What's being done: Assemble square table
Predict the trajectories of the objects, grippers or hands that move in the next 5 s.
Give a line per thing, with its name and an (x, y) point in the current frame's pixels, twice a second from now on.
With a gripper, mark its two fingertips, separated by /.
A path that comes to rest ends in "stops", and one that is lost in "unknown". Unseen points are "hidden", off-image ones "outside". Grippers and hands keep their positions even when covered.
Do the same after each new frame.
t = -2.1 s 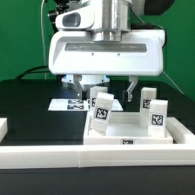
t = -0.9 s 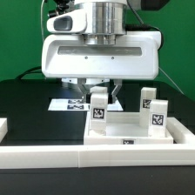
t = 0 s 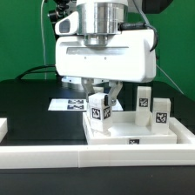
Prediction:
white table leg with tags: (100, 114) (109, 115) (113, 115) (113, 115) (112, 116) (112, 116) (112, 116) (112, 116) (111, 116) (110, 116) (113, 116)
white square tabletop with legs: (128, 127) (122, 126) (121, 126) (121, 126) (121, 126) (121, 126) (121, 126) (121, 126) (120, 126) (120, 126) (117, 127)
gripper: (94, 103)/(107, 105) (103, 104)/(110, 106) (111, 104)/(113, 106) (110, 103)/(117, 107) (103, 103)/(126, 106) (97, 104)/(128, 106) (93, 105)/(128, 106) (92, 105)/(129, 106) (103, 105)/(119, 106) (103, 105)/(119, 106) (107, 105)/(120, 106)

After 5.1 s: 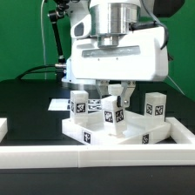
white table leg with tags: (114, 116) (123, 116) (124, 117) (124, 117) (124, 118) (124, 118) (124, 118) (123, 117) (122, 117) (126, 117) (132, 117)
gripper: (109, 105)/(120, 107) (123, 106)/(128, 108) (126, 106)/(128, 108) (120, 107)/(136, 110) (114, 108)/(142, 110) (110, 108)/(144, 110) (105, 108)/(141, 109) (109, 109)/(134, 109) (114, 109)/(130, 109) (119, 108)/(131, 109) (131, 109)/(136, 110)

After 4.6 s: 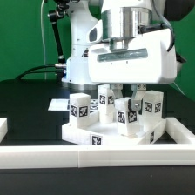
white table leg with tags: (127, 117) (133, 117) (137, 118) stops
gripper: (122, 108)/(132, 110) (132, 109)/(136, 110) (138, 109)/(138, 111) (136, 107)/(142, 111) (131, 108)/(153, 110) (127, 108)/(155, 110) (120, 106)/(149, 109) (120, 107)/(149, 110) (124, 109)/(156, 111) (119, 109)/(153, 111) (120, 110)/(156, 111)

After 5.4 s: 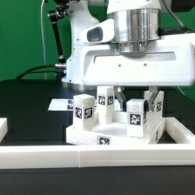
white table leg with tags: (136, 119) (137, 119) (138, 118) (140, 119) stops
gripper: (128, 110)/(146, 111) (130, 110)/(144, 111) (133, 109)/(142, 112) (136, 109)/(139, 113) (141, 109)/(139, 113) (141, 109)/(139, 114) (137, 108)/(149, 116) (132, 109)/(156, 115) (126, 111)/(159, 114) (124, 111)/(160, 113) (127, 112)/(152, 113)

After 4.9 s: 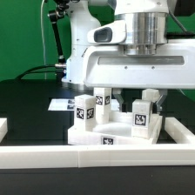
white table leg with tags: (141, 119) (139, 119) (138, 119) (146, 120) (147, 120) stops
gripper: (126, 112)/(154, 113) (131, 112)/(147, 113) (130, 112)/(143, 114) (138, 111)/(145, 115) (143, 111)/(145, 115) (141, 109)/(148, 117) (139, 109)/(162, 116) (134, 110)/(165, 115) (127, 112)/(163, 114) (127, 113)/(163, 113) (135, 113)/(158, 113)

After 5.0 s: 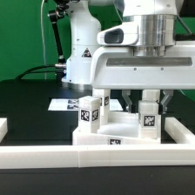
gripper: (135, 113)/(158, 113) (138, 113)/(154, 114) (138, 112)/(153, 114) (143, 111)/(152, 115) (145, 111)/(149, 115) (147, 110)/(150, 117) (146, 110)/(165, 117) (141, 113)/(167, 118) (136, 114)/(171, 117) (133, 113)/(170, 114) (138, 114)/(163, 114)

